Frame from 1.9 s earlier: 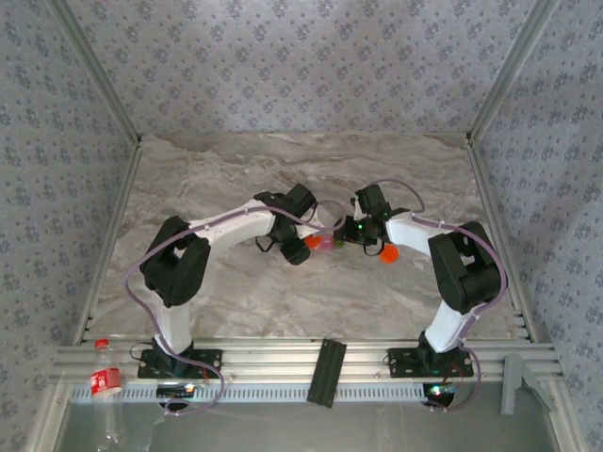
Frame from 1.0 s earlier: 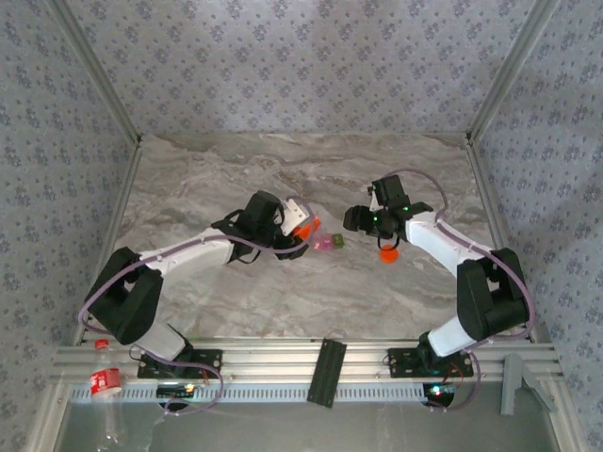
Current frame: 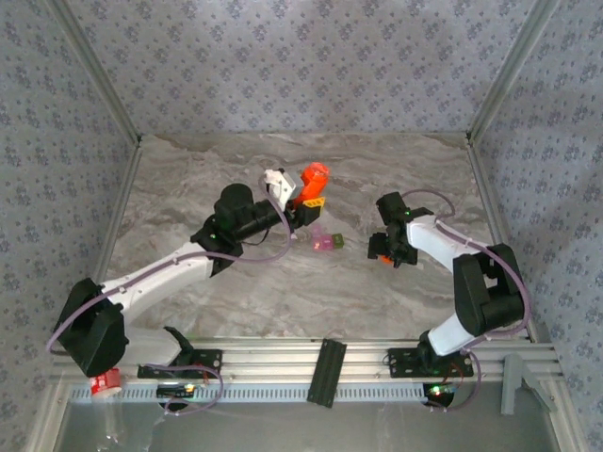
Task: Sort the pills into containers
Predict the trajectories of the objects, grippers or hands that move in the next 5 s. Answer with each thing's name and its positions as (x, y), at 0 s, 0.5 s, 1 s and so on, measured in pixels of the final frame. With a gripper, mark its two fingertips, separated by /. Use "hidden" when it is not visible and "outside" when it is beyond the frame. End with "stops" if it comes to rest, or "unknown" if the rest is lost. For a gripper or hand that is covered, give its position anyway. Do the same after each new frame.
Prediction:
orange pill bottle: (311, 185) (312, 186) (313, 187) (314, 187) (317, 194) (320, 202) (320, 207) (320, 212) (320, 218) (320, 221) (319, 224)
orange bottle cap: (388, 253) (388, 253) (388, 253) (388, 251) hidden hidden hidden hidden (326, 206) (326, 209) (326, 213)
robot's left gripper: (312, 183)/(324, 198) (314, 183)/(325, 200) (316, 185)/(327, 201) (316, 185)/(327, 202) (318, 188)/(329, 206) (320, 198)/(331, 214) (321, 204)/(332, 220) (319, 208)/(329, 224) (319, 213)/(329, 228) (319, 215)/(328, 231) (319, 218)/(327, 235)
robot's right gripper: (377, 255)/(403, 259) (379, 253)/(401, 257) (380, 252)/(400, 255) (380, 253)/(397, 256) (378, 224)/(393, 227) (369, 181)/(383, 184) (351, 188)/(363, 189) (340, 201)/(352, 199) (331, 205)/(342, 202) (330, 208)/(340, 205) (328, 214)/(338, 211)

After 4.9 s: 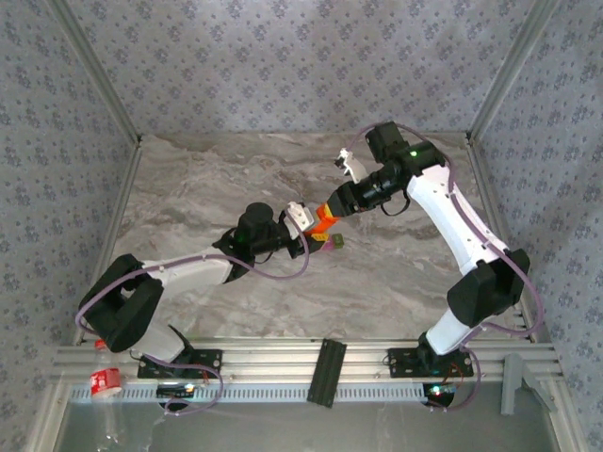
orange pill bottle: (319, 223) (317, 226) (317, 217) (321, 202) (320, 187) (318, 173) (322, 177) stops
orange bottle cap: (326, 212) (324, 216) (322, 206) (328, 187) (325, 171) (322, 155) (326, 159) stops
robot's left gripper: (319, 217)/(327, 234) (317, 221)/(325, 238) (317, 213)/(326, 229) (320, 200)/(330, 215) (321, 187)/(331, 199) (328, 177)/(334, 189) (333, 183)/(337, 194) stops
robot's right gripper: (329, 213)/(339, 210) (325, 219)/(335, 215) (321, 213)/(334, 209) (331, 190)/(353, 187) (354, 168)/(374, 170) (336, 159)/(356, 154) (328, 154)/(347, 146) (320, 156)/(337, 148) (319, 161)/(334, 154) (324, 161)/(334, 156) (327, 165)/(336, 159)

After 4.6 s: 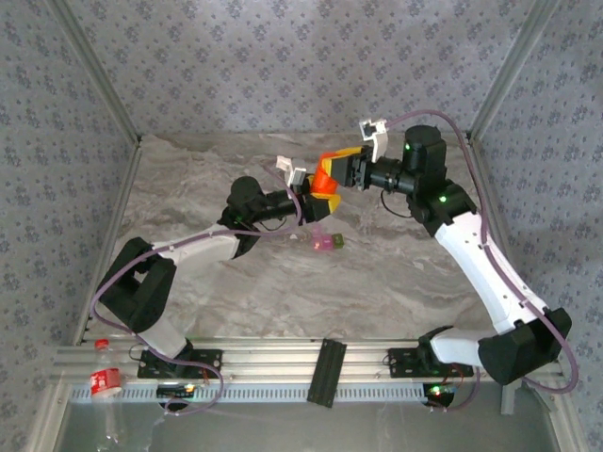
robot's right gripper: (325, 162)/(335, 157) (326, 164)/(335, 159) (321, 160)/(333, 157) (317, 159)/(330, 157) (307, 167)/(331, 163) (342, 157)/(367, 152) (335, 166)/(352, 160) (327, 170)/(341, 165) (328, 169)/(336, 165) (326, 169)/(335, 165) (319, 165)/(329, 162)

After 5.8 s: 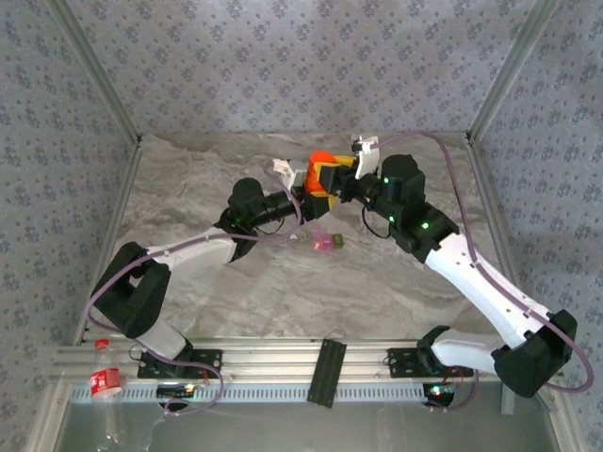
orange pill bottle: (318, 177) (313, 172) (315, 180) (318, 186) (319, 190) stops
orange bottle cap: (321, 160) (316, 155) (318, 164) (323, 171) (324, 175) stops
robot's left gripper: (327, 180)/(335, 192) (322, 175)/(331, 186) (321, 181)/(331, 194) (324, 188)/(333, 201) (325, 192)/(334, 205) (324, 195)/(333, 208) (324, 197)/(333, 210) (327, 194)/(335, 207) (335, 198)/(339, 214) stops
robot's right gripper: (318, 167)/(330, 163) (314, 175)/(336, 166) (351, 159)/(373, 154) (340, 151)/(348, 151) (320, 171)/(327, 171) (315, 178)/(322, 177) (315, 179)/(321, 177) (338, 165)/(352, 164) (335, 173)/(357, 167) (323, 184)/(343, 175) (325, 185)/(339, 178)

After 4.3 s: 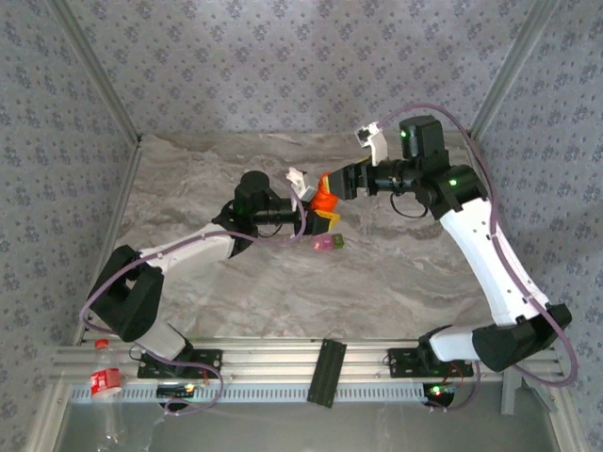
orange pill bottle: (324, 196) (322, 194) (320, 192) (319, 191) (321, 188) (324, 191) (326, 196) (326, 197) (325, 192) (321, 186) (319, 180)
orange bottle cap: (330, 182) (327, 179) (325, 177) (324, 175) (325, 174) (329, 177) (333, 181) (334, 182) (332, 177) (326, 170) (324, 165)
robot's left gripper: (335, 201)/(339, 217) (335, 202)/(339, 217) (333, 200)/(338, 214) (323, 194)/(332, 207) (326, 188)/(336, 201) (332, 191)/(338, 207) (336, 203)/(339, 219) (335, 203)/(339, 218) (331, 195)/(337, 210) (323, 190)/(332, 203) (319, 183)/(331, 194)
robot's right gripper: (325, 181)/(346, 172) (324, 185)/(342, 177) (325, 183)/(337, 178) (317, 176)/(330, 176) (323, 174)/(348, 176) (340, 175)/(362, 168) (332, 187)/(348, 176) (332, 190)/(340, 185) (329, 185)/(339, 180) (320, 178)/(331, 176) (319, 172)/(333, 172)

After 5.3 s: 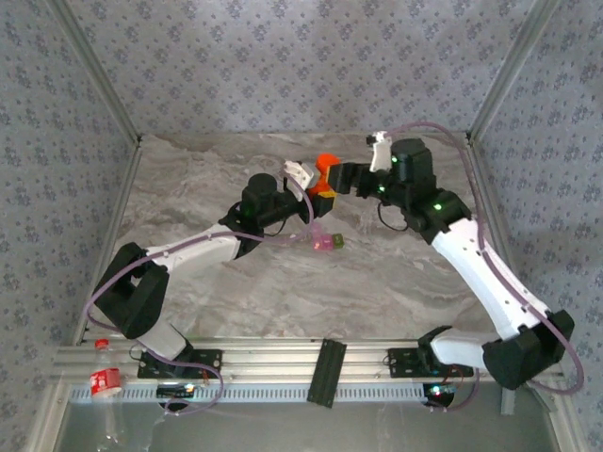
orange pill bottle: (321, 178) (323, 182) (324, 189) (324, 189) (323, 187) (320, 185) (320, 183) (322, 181) (324, 189) (326, 194) (326, 194)
orange bottle cap: (327, 163) (329, 168) (330, 174) (331, 174) (330, 172) (325, 170) (325, 168) (327, 167) (330, 176) stops
robot's left gripper: (324, 180)/(335, 192) (328, 185)/(336, 199) (331, 192)/(338, 207) (332, 192)/(338, 207) (332, 191)/(338, 206) (325, 189)/(335, 202) (322, 186)/(333, 198) (324, 182)/(335, 194) (329, 196)/(336, 209) (332, 199)/(338, 213) (332, 199)/(338, 213)
robot's right gripper: (329, 171)/(353, 171) (339, 170)/(361, 161) (328, 181)/(347, 171) (326, 179)/(343, 171) (327, 179)/(337, 174) (320, 175)/(332, 173) (321, 174)/(337, 175) (340, 171)/(365, 172) (343, 168)/(365, 161) (328, 179)/(348, 171) (328, 181)/(343, 174)

